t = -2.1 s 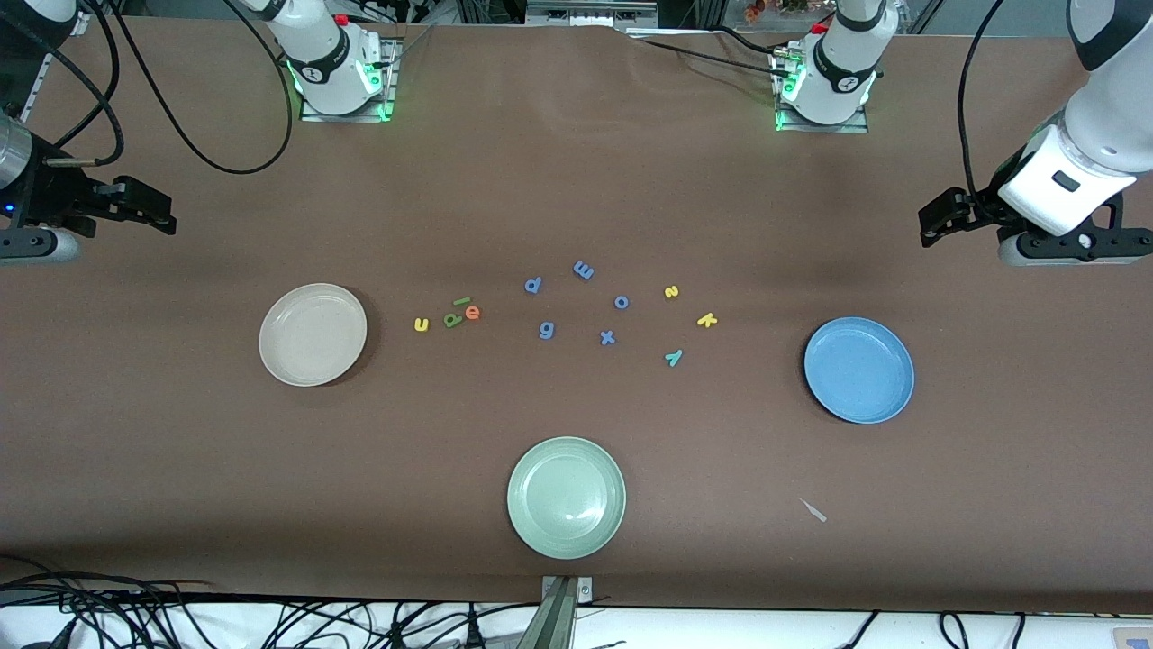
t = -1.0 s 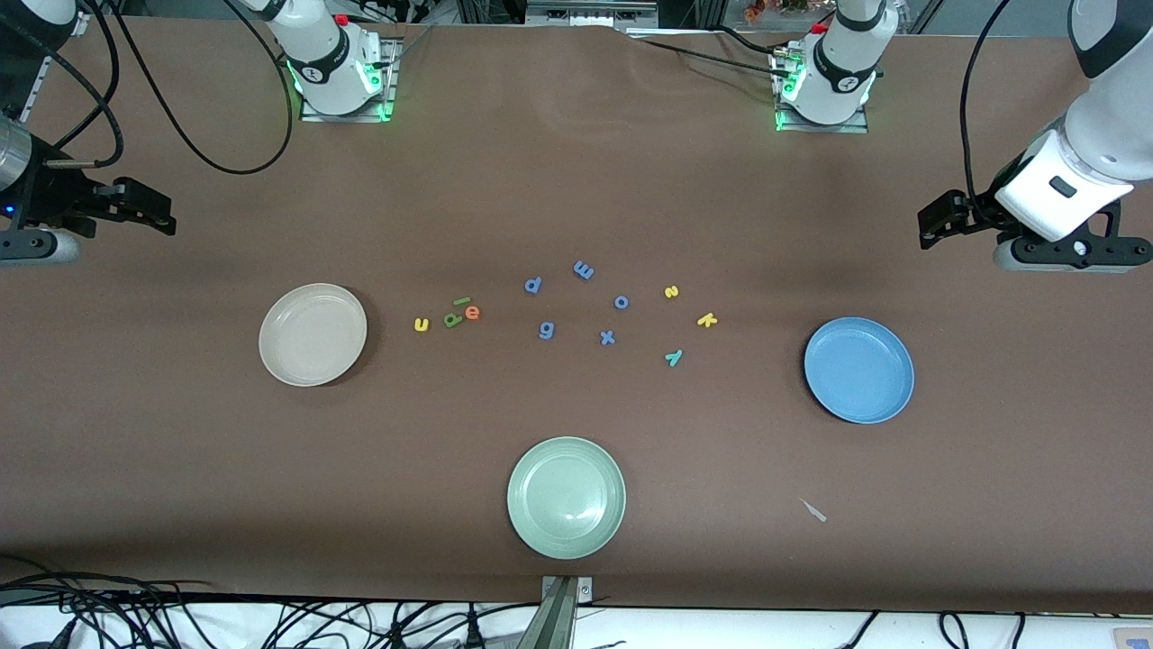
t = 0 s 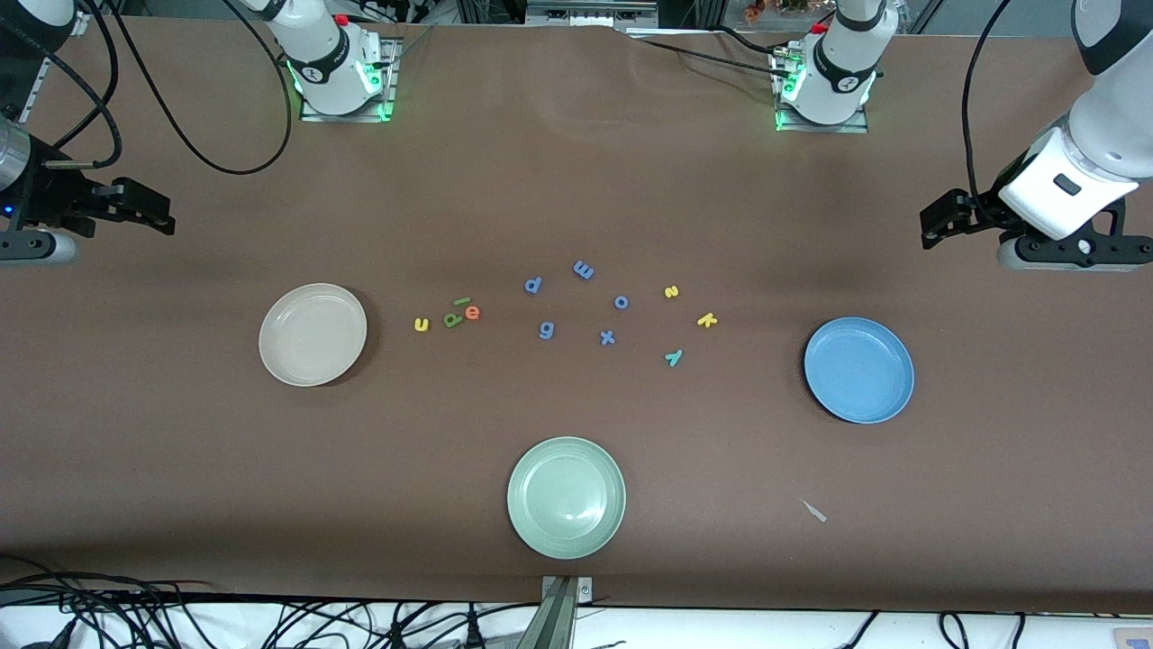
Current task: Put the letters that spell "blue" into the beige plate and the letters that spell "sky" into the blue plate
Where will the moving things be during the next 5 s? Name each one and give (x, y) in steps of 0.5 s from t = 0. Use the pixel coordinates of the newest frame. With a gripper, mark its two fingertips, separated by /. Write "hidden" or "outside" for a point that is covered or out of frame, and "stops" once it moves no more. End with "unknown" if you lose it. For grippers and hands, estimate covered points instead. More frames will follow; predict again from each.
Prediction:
robot's left gripper: (927, 241)/(998, 243) (927, 241)/(998, 242) (928, 241)/(999, 242) (928, 241)/(999, 242) (928, 241)/(999, 242) (928, 241)/(999, 242) (928, 240)/(999, 242) (927, 240)/(999, 241) (927, 240)/(999, 241) (914, 244)/(983, 249) (852, 264)/(916, 279)

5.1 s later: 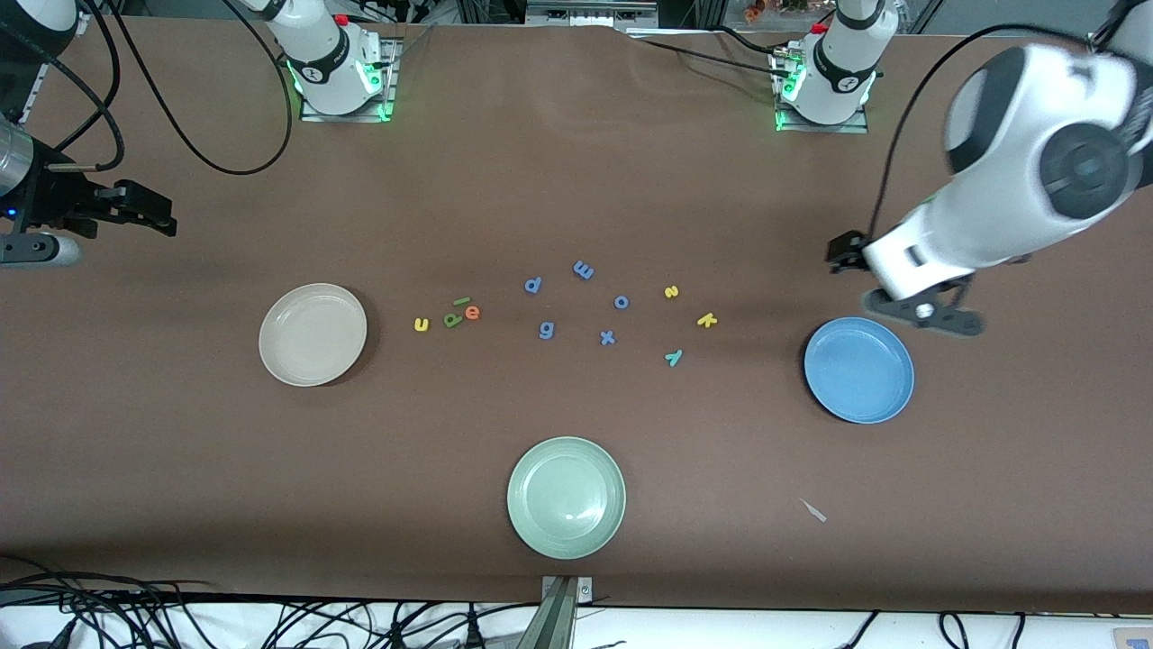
robot's left gripper: (834, 268)/(897, 284) (744, 305)/(795, 333) (685, 327)/(721, 364) (665, 346)/(694, 382) (657, 341)/(678, 371) (665, 353)/(672, 364) (679, 350)/(687, 361) (775, 358)/(786, 368) (845, 358)/(857, 366) (823, 350)/(859, 375) (756, 326)/(798, 355)
robot's right gripper: (99, 232)/(172, 229) (99, 232)/(172, 229) (99, 232)/(172, 230) (118, 229)/(190, 225) (151, 244)/(220, 237) (251, 304)/(307, 299) (362, 339)/(409, 341) (384, 325)/(429, 328) (398, 326)/(439, 329) (411, 328)/(430, 330) (395, 323)/(408, 323)

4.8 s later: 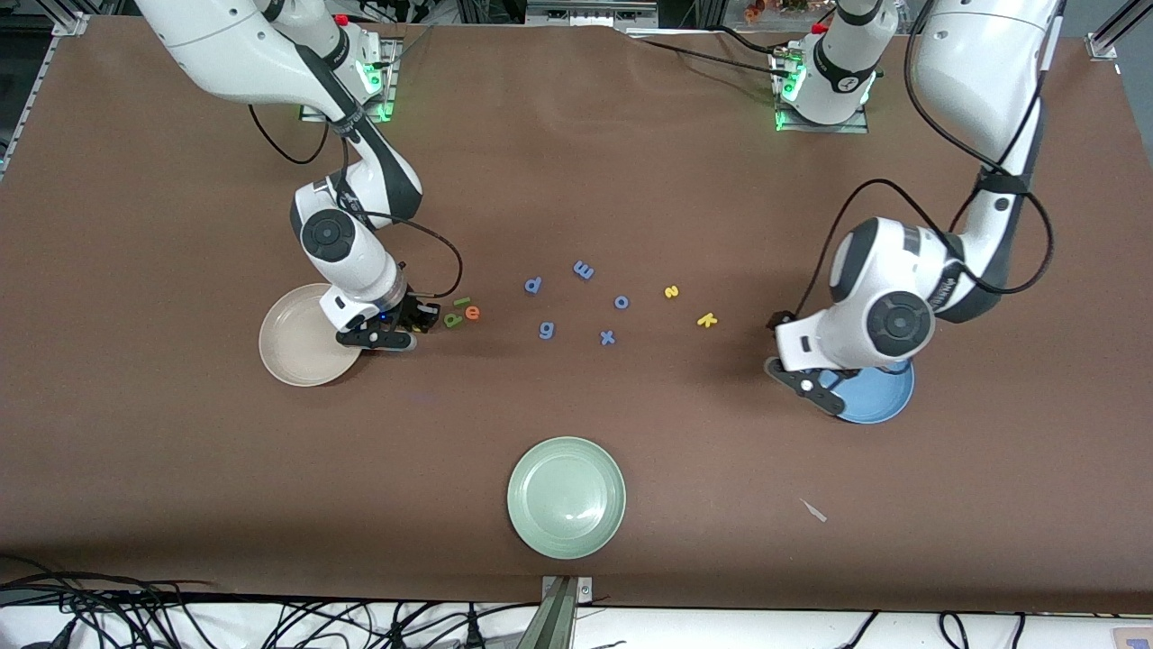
yellow letter k: (706, 319) (706, 319) hidden hidden hidden hidden hidden hidden (838, 353) stops
robot's left gripper: (781, 334)/(825, 362) (718, 312)/(755, 344) (698, 309)/(728, 340) (699, 312)/(718, 336) (705, 320)/(712, 329) (735, 312)/(744, 320) (823, 328)/(834, 335) (828, 336)/(855, 351) (759, 311)/(807, 330) (662, 278)/(710, 282) (643, 283)/(685, 282)
robot's right gripper: (412, 328)/(424, 329) (312, 320)/(326, 319) (322, 310)/(363, 308) (405, 310)/(444, 317) (431, 322)/(466, 332) (436, 323)/(468, 333) (443, 324)/(461, 329) (440, 322)/(452, 326) (331, 319)/(345, 319) (314, 307)/(349, 308) (403, 295)/(438, 305)

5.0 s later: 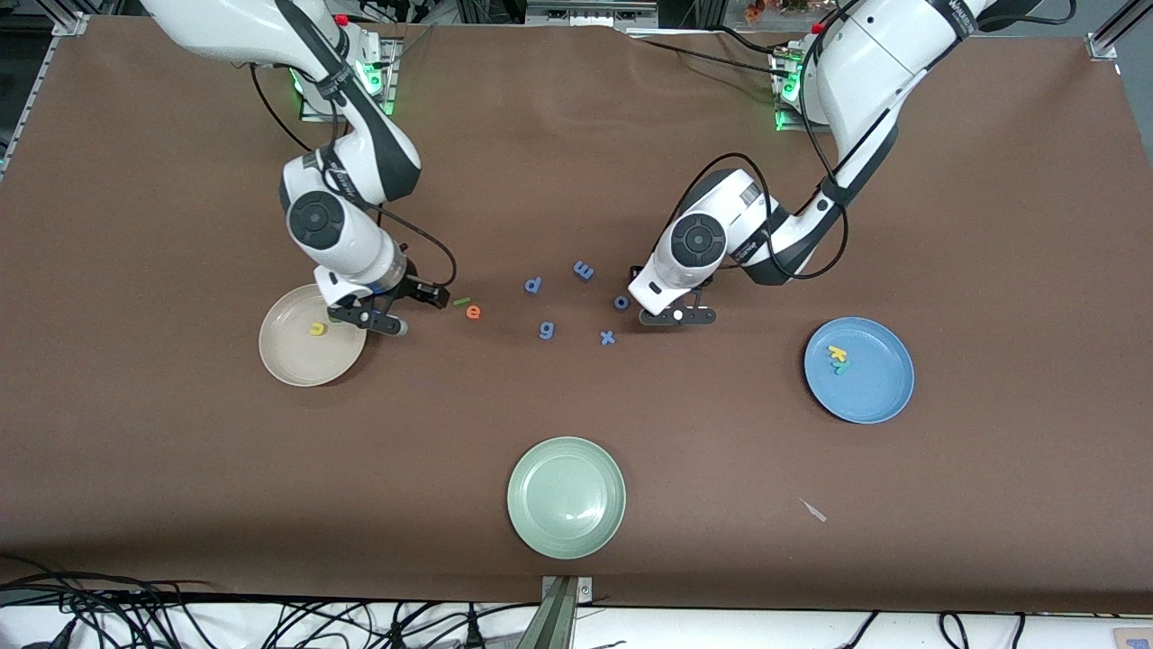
green letter l: (461, 301) hidden hidden hidden hidden hidden hidden hidden (346, 324) stops
robot's left gripper: (643, 282)/(685, 282) (657, 289)/(682, 287) (656, 290)/(678, 288) (662, 290)/(675, 289) (719, 299)/(734, 298) (816, 340)/(831, 342) (819, 364)/(842, 366) (827, 360)/(884, 362) (883, 354)/(950, 350) (931, 297)/(1002, 290) (933, 243)/(1005, 240)
robot's right gripper: (401, 295)/(437, 305) (433, 298)/(465, 309) (437, 295)/(468, 304) (441, 297)/(466, 304) (450, 301)/(464, 305) (427, 308)/(433, 309) (332, 323)/(338, 322) (359, 311)/(392, 315) (455, 300)/(489, 309) (462, 309)/(495, 316) (465, 314)/(488, 317)

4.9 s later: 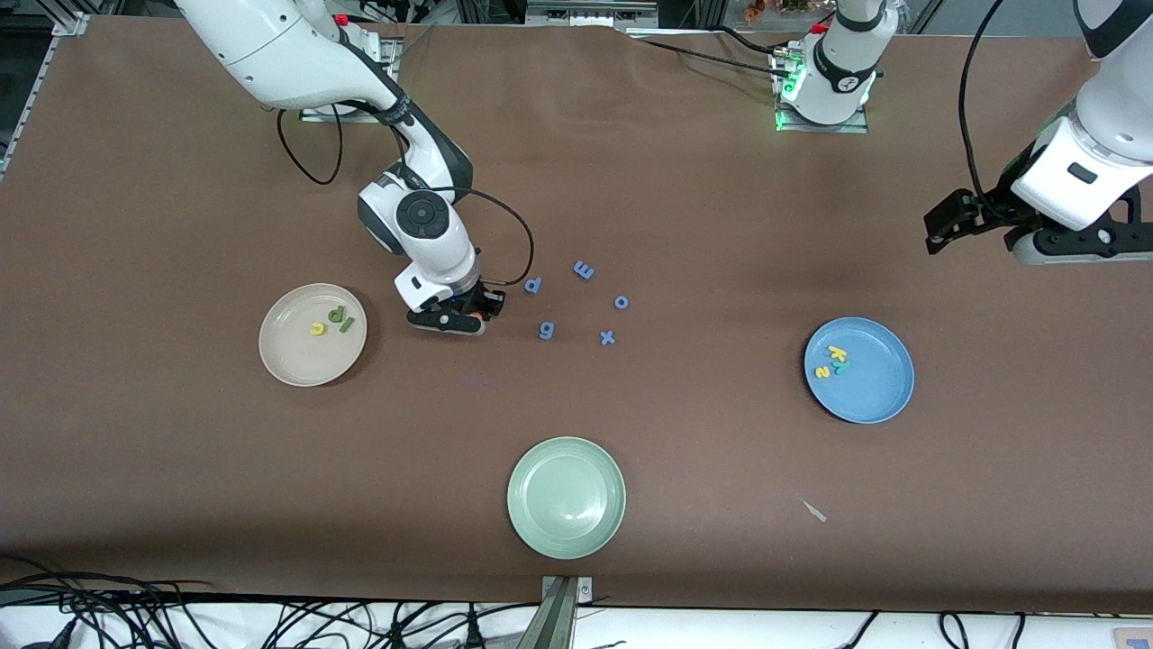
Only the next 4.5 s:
orange letter e: (476, 319) hidden hidden hidden (286, 330) stops
robot's right gripper: (464, 314)/(488, 317) (469, 316)/(483, 318) (422, 325)/(437, 325) (284, 322)/(300, 318) (252, 311)/(289, 301) (199, 286)/(262, 277) (118, 233)/(191, 227) (114, 230)/(186, 225) (102, 215)/(177, 210) (100, 222)/(174, 217)

